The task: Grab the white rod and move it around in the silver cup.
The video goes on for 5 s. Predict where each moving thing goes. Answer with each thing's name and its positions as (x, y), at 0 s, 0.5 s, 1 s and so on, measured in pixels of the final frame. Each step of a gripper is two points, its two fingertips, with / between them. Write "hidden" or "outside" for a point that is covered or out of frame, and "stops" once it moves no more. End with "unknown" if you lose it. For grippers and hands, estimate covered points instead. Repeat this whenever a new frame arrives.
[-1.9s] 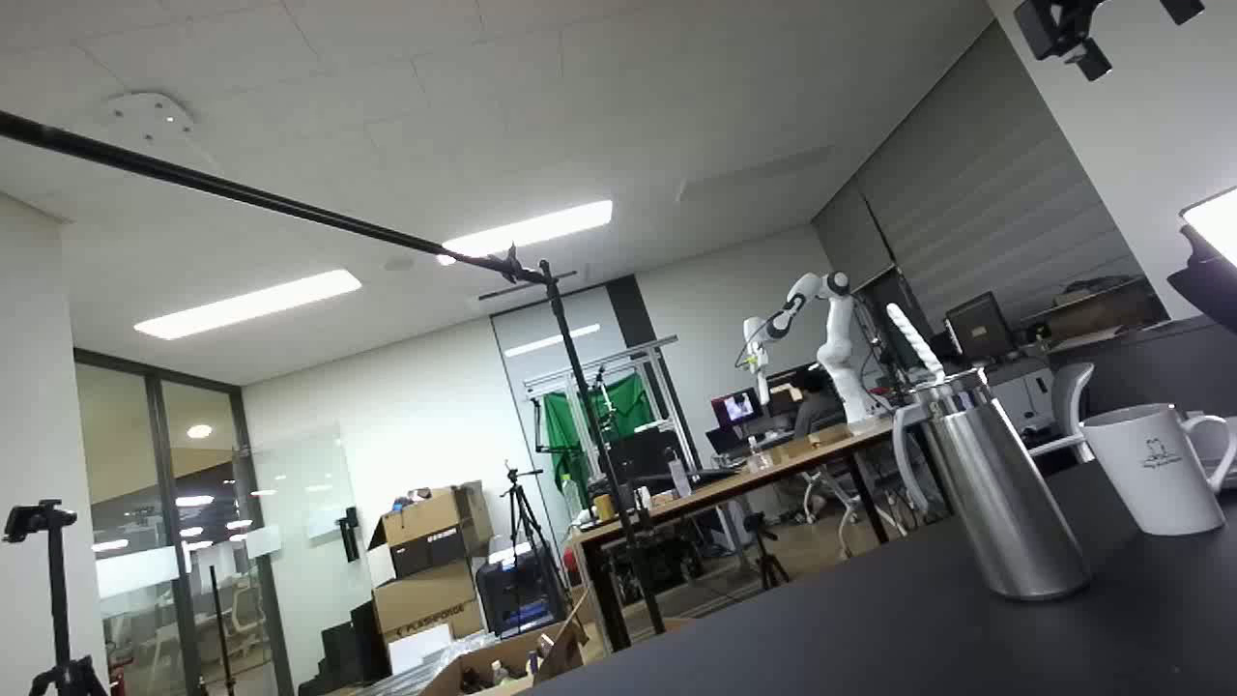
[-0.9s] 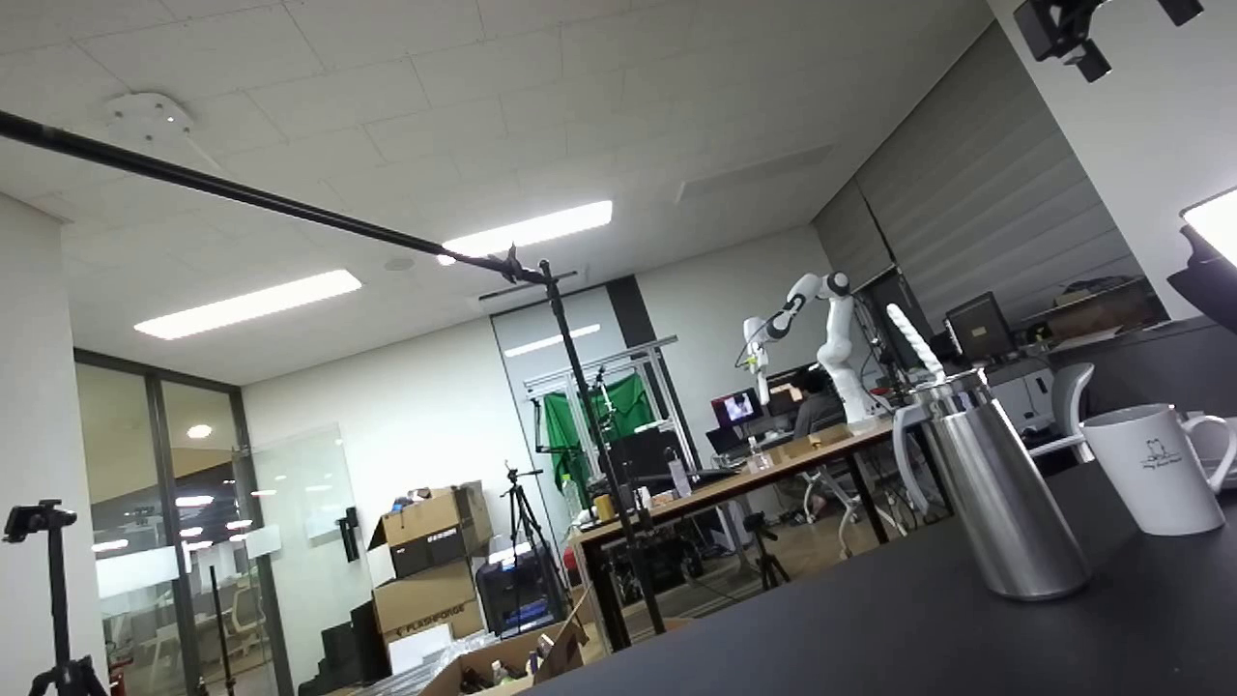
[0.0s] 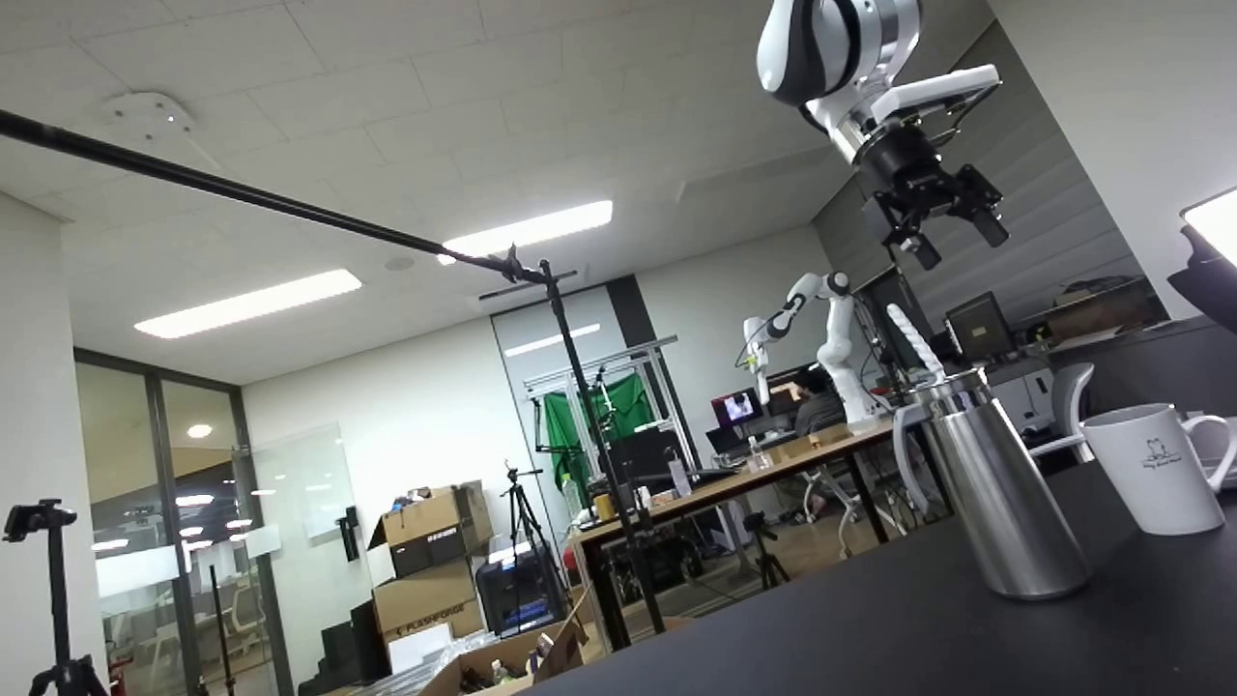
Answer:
white twisted rod: (955, 400) (955, 400) (955, 400) (955, 400) (955, 400) (955, 400) (951, 397) (937, 383) (901, 350) (931, 366) (962, 383)
silver cup with handle: (999, 485) (999, 485) (999, 485) (999, 485) (999, 485) (999, 485) (999, 485) (999, 485) (999, 485) (1014, 482) (1028, 478)
gripper: (998, 243)/(937, 264) (985, 254)/(925, 277) (972, 261)/(914, 283) (973, 272)/(915, 294) (962, 301)/(906, 323) (940, 327)/(905, 341) (927, 337)/(918, 341) (914, 330)/(905, 334) (878, 282)/(870, 285) (882, 274)/(874, 277) (939, 329)/(931, 333)

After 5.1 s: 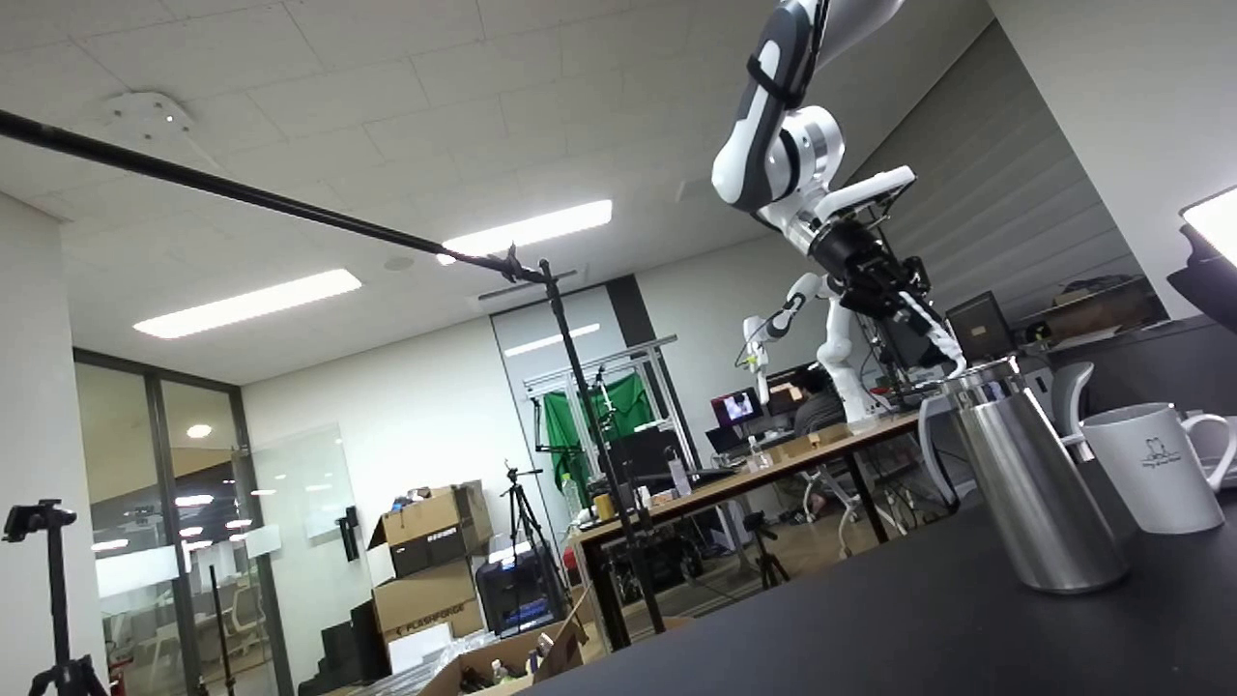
white twisted rod: (966, 385) (919, 329) (957, 363) (942, 360) (941, 351) (974, 369) (956, 323) (952, 329) (985, 370) (998, 382) (1002, 384)
silver cup with handle: (1030, 478) (1030, 478) (1030, 478) (1037, 476) (1037, 476) (1056, 469) stops
gripper: (936, 326)/(928, 331) (882, 256)/(874, 260) (937, 303)/(929, 307) (924, 304)/(916, 309) (883, 255)/(875, 259) (958, 330)/(950, 334) (904, 272)/(898, 277) (900, 256)/(893, 260) (964, 330)/(956, 335) (925, 294)/(918, 298) (925, 284)/(918, 288)

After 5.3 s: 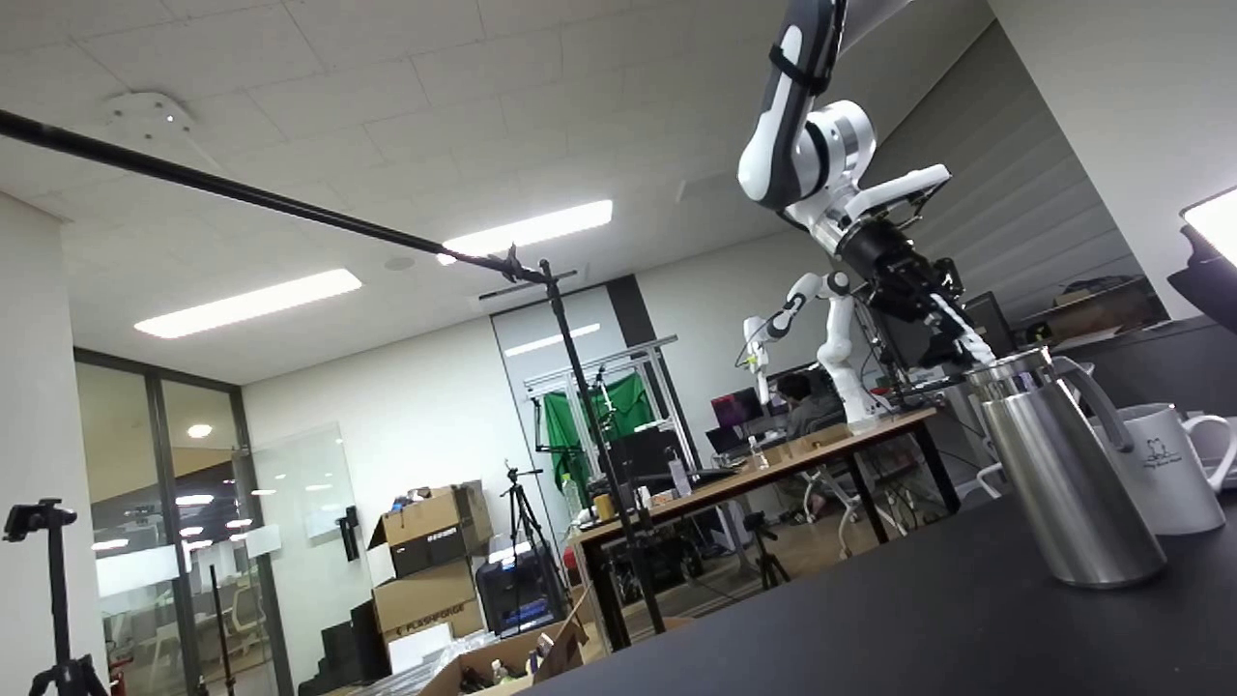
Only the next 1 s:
white twisted rod: (1005, 385) (971, 349) (997, 362)
gripper: (967, 330)/(959, 334) (938, 287)/(931, 291) (933, 246)/(910, 258)

